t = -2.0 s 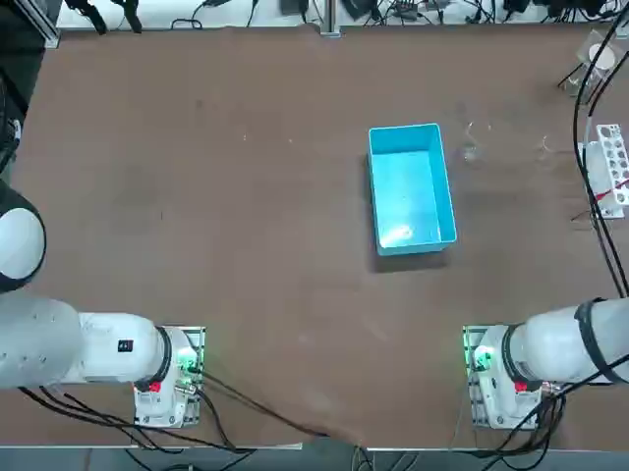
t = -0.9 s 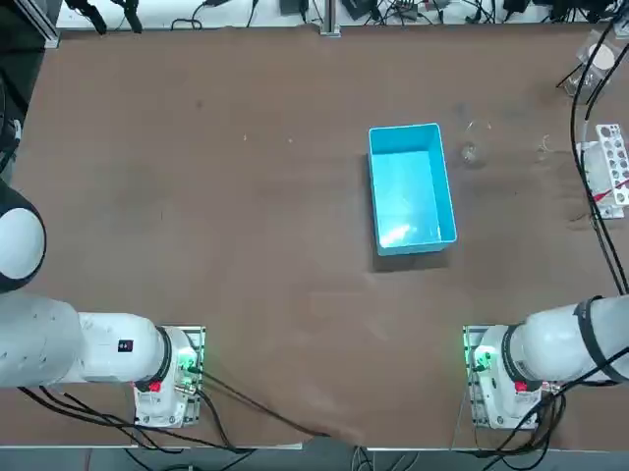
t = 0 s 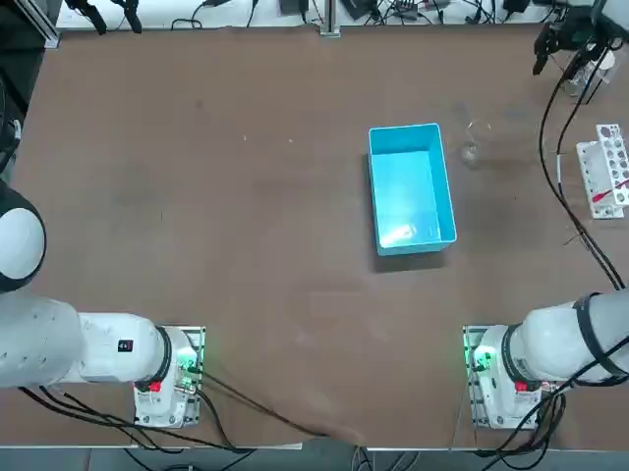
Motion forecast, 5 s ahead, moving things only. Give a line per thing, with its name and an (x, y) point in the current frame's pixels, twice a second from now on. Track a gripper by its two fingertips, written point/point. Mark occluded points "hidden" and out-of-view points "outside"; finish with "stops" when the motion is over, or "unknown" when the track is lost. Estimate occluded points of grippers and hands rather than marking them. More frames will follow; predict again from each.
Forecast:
right gripper: (536, 75)/(568, 79) (532, 92)/(565, 97) (527, 101)/(558, 108) (534, 106)/(559, 119) (548, 115)/(569, 133) (561, 124)/(578, 147) (574, 135)/(584, 160) (583, 145)/(589, 173) (587, 152)/(592, 179) (590, 156)/(594, 182) (592, 159)/(596, 183)

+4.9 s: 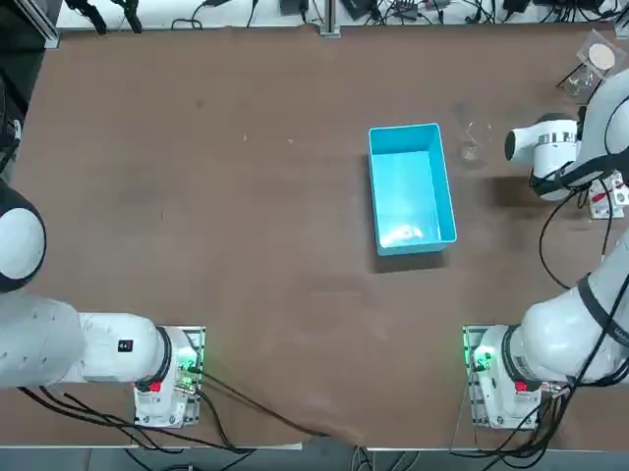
right gripper: (592, 158)/(596, 184) (593, 162)/(597, 183) (595, 165)/(598, 182) (597, 169)/(599, 181) (597, 172)/(599, 179) (598, 174)/(599, 178) (600, 171)/(601, 175) (604, 165)/(605, 168) (611, 153)/(612, 157) (605, 128)/(606, 132) (585, 102)/(586, 106)

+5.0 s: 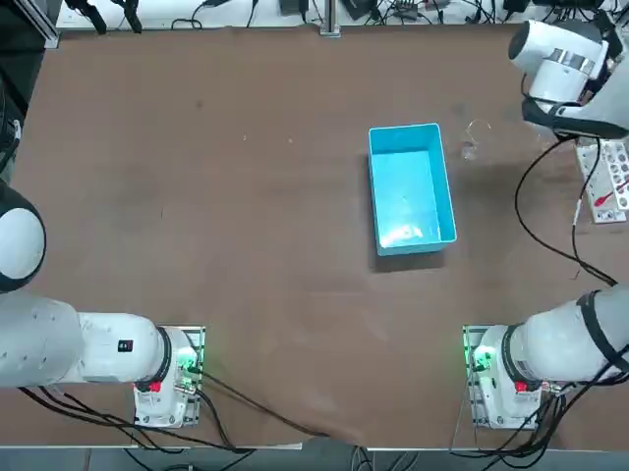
right gripper: (585, 102)/(586, 106) (558, 90)/(559, 94) (526, 84)/(527, 88) (500, 82)/(501, 86) (490, 93)/(491, 97) (490, 105)/(493, 108) (492, 117)/(497, 120) (490, 121)/(496, 127) (485, 119)/(494, 131) (476, 110)/(490, 132) (507, 92)/(526, 115)

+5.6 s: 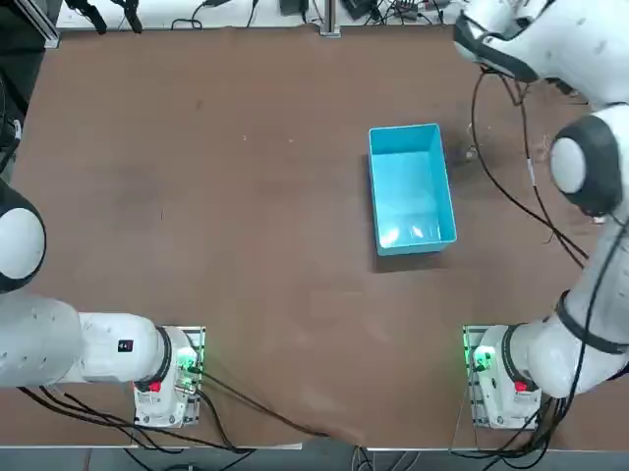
right gripper: (545, 69)/(570, 92) (569, 94)/(585, 119) (592, 120)/(600, 146) (609, 144)/(611, 171) (607, 161)/(609, 187) (606, 173)/(608, 198) (606, 176)/(608, 201) (606, 180)/(608, 203) (607, 183)/(609, 205) (608, 184)/(610, 205) (610, 187)/(611, 203)

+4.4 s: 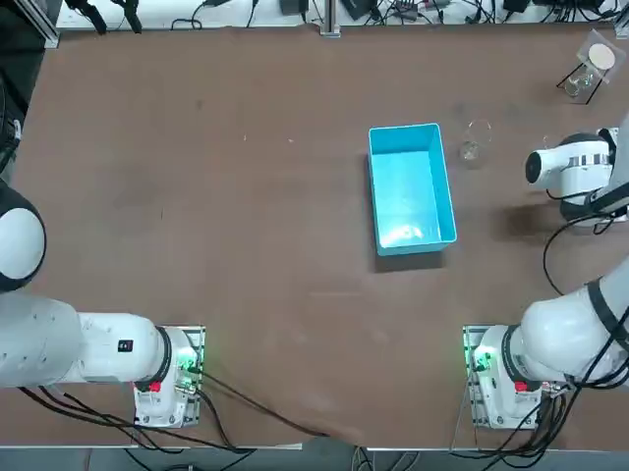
right gripper: (607, 184)/(609, 205) (609, 186)/(611, 204) (610, 190)/(611, 200) (610, 193)/(611, 198) (610, 193)/(611, 197) (610, 193)/(611, 197) (611, 191)/(612, 195) (613, 187)/(614, 191) (617, 183)/(618, 187) (623, 176)/(624, 180) (624, 165)/(625, 169)

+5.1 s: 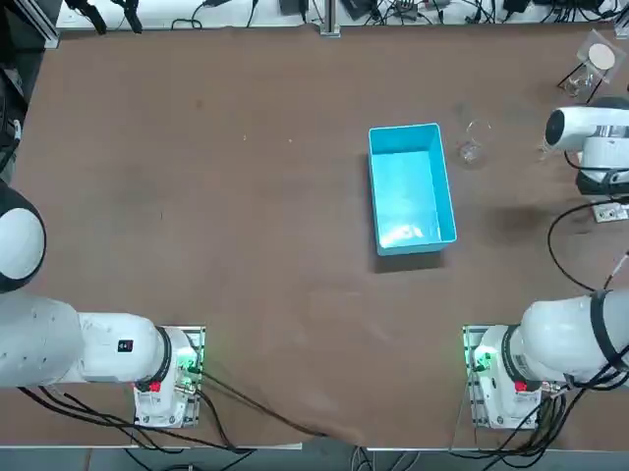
red plastic spoon: hidden hidden hidden hidden hidden hidden (562, 123) (563, 130) (560, 133) (555, 137) (549, 143)
right gripper: (624, 162)/(625, 166) (601, 130)/(602, 134) (575, 107)/(576, 111) (562, 105)/(563, 109) (561, 112)/(562, 116) (563, 116)/(563, 120) (563, 119)/(564, 123) (564, 125)/(565, 129) (562, 128)/(563, 132) (559, 124)/(563, 136) (555, 118)/(564, 139)

